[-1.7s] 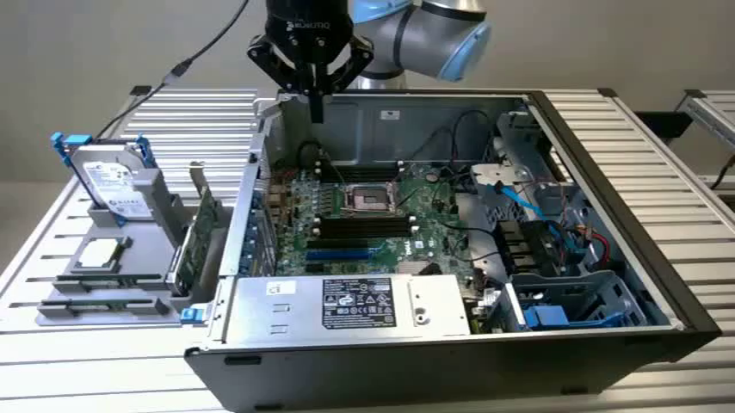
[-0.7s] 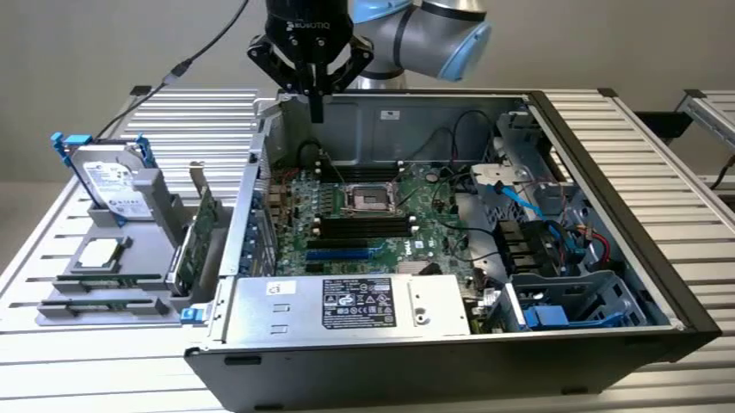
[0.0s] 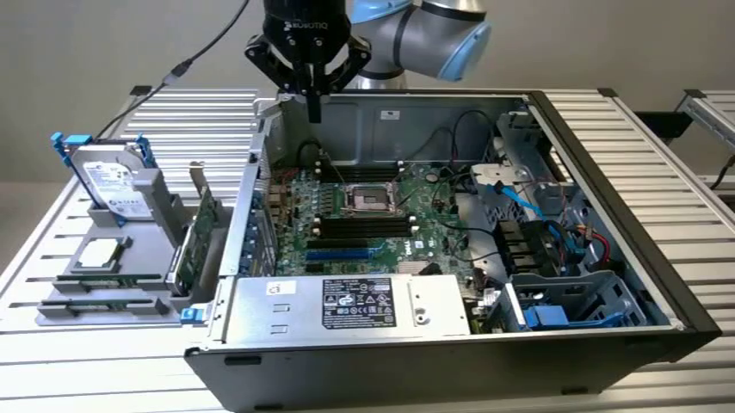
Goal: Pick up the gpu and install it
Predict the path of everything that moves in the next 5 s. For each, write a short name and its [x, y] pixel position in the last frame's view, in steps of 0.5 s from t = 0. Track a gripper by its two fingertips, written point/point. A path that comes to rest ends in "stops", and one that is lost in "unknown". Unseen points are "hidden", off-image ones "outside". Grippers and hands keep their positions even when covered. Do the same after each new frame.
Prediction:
gripper: [314, 118]/[314, 118] [293, 119]/[293, 119] [273, 122]/[272, 122] [254, 124]/[253, 124] [235, 127]/[235, 127] [217, 130]/[216, 130] [197, 133]/[197, 133] [178, 139]/[178, 139] [168, 148]/[167, 148] stops

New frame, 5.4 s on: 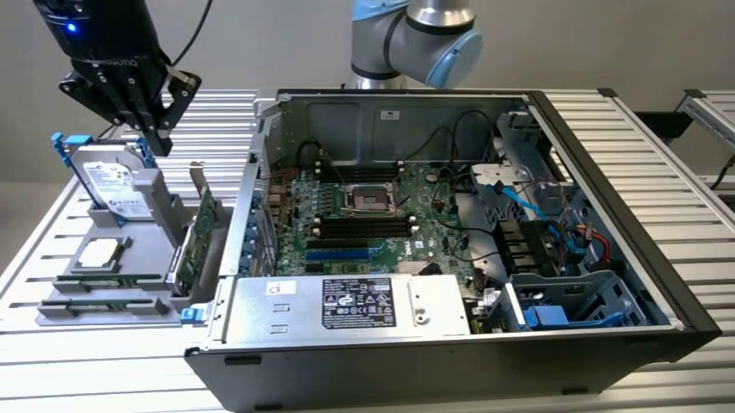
gripper: [164, 151]/[163, 150] [165, 151]/[161, 151] [174, 152]/[150, 151] [175, 158]/[140, 157] [172, 169]/[138, 167] [173, 179]/[139, 177] [174, 187]/[141, 186] [176, 196]/[142, 195] [177, 204]/[144, 203] [179, 213]/[145, 212] [186, 221]/[153, 220]

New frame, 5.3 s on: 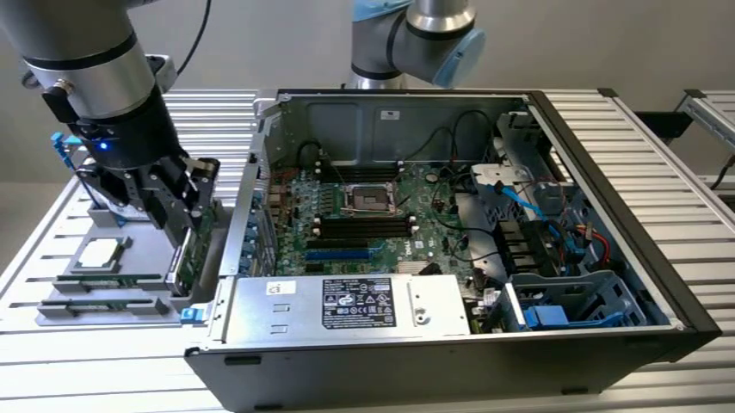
gripper: [197, 225]/[164, 224] [200, 229]/[168, 228] [203, 232]/[171, 231] [202, 230]/[171, 229] [200, 234]/[169, 233] stops

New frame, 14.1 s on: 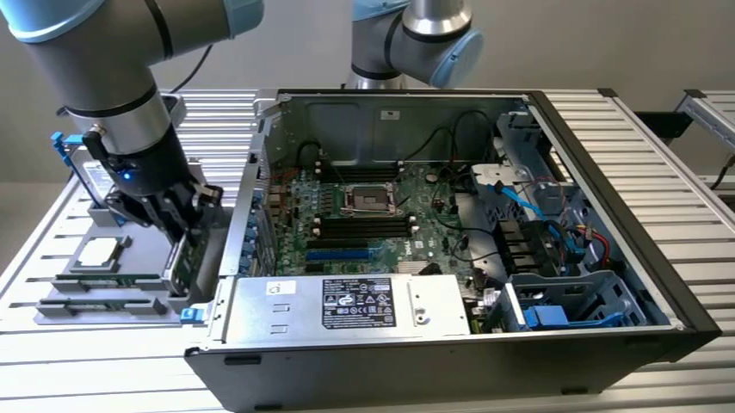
green graphics card: [191, 236] [188, 233] [186, 231] [184, 228] [180, 221] [176, 211] [170, 200] [167, 188] [171, 178] [178, 169] [186, 161]
gripper: [194, 241]/[182, 241] [193, 238]/[180, 238] [192, 234]/[179, 234] [189, 229]/[176, 229] [186, 222]/[173, 222] [181, 212]/[167, 212] [176, 199]/[161, 199] [172, 186]/[157, 186] [178, 175]/[163, 175] [186, 164]/[170, 164] [195, 153]/[179, 152]

